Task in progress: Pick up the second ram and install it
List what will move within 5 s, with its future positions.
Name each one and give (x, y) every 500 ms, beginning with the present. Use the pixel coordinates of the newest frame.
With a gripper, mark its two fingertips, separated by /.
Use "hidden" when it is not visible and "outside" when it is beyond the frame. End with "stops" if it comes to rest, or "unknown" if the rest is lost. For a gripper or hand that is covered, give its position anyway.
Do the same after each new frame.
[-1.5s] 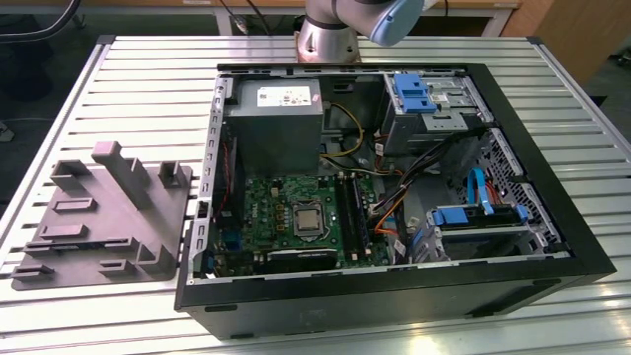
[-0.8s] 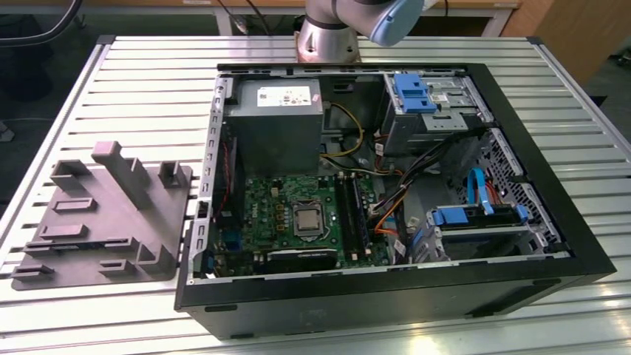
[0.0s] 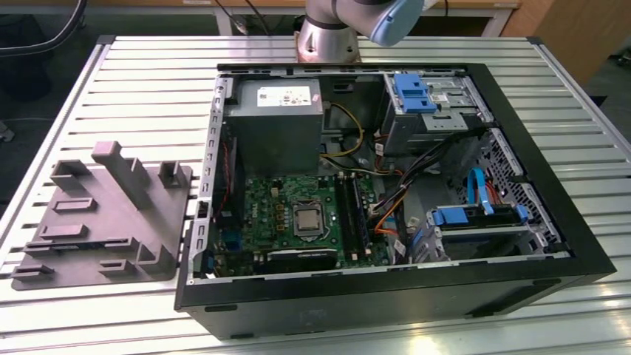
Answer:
gripper: outside outside outside (0, 166)/outside (2, 169)/(2, 169) (4, 172)/(4, 172) (6, 174)/(6, 174) (8, 176)/(7, 176) (9, 177)/(8, 177) stops

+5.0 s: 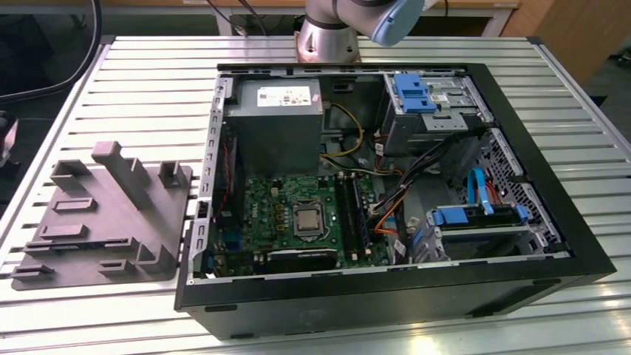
gripper: (12, 180)/(11, 180) (14, 183)/(13, 183) (15, 185)/(14, 185) (15, 187)/(15, 187) (16, 190)/(15, 190) (17, 192)/(16, 192) (18, 194)/(17, 194) (19, 196)/(18, 196) stops

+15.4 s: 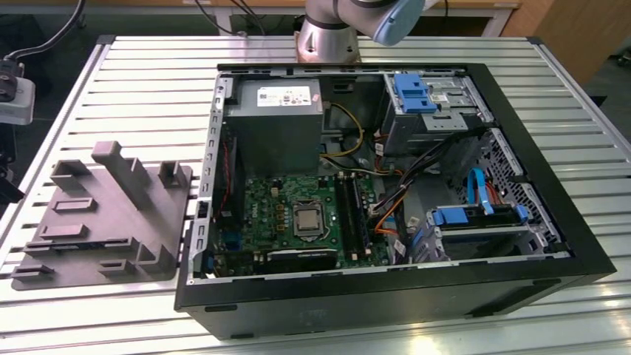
gripper: (15, 203)/(15, 204) (18, 205)/(18, 205) (22, 206)/(22, 206) (25, 207)/(25, 208) (28, 209)/(28, 209) (31, 210)/(31, 211) (33, 212)/(33, 212) (35, 213)/(35, 214) stops

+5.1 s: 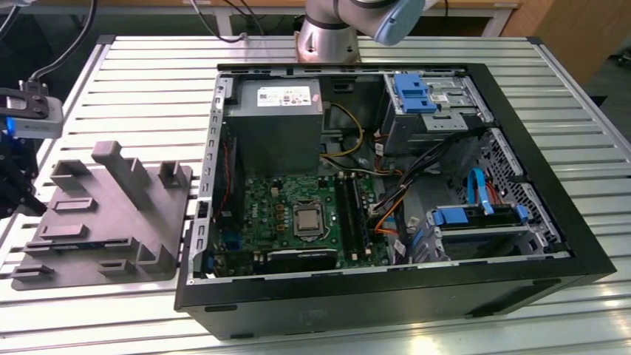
gripper: (38, 217)/(38, 217) (39, 218)/(39, 219) (40, 220)/(40, 220) (41, 221)/(41, 222) (43, 222)/(43, 223) (45, 223)/(45, 224) (47, 224)/(47, 225) (48, 226)/(48, 226) (50, 227)/(50, 227) stops

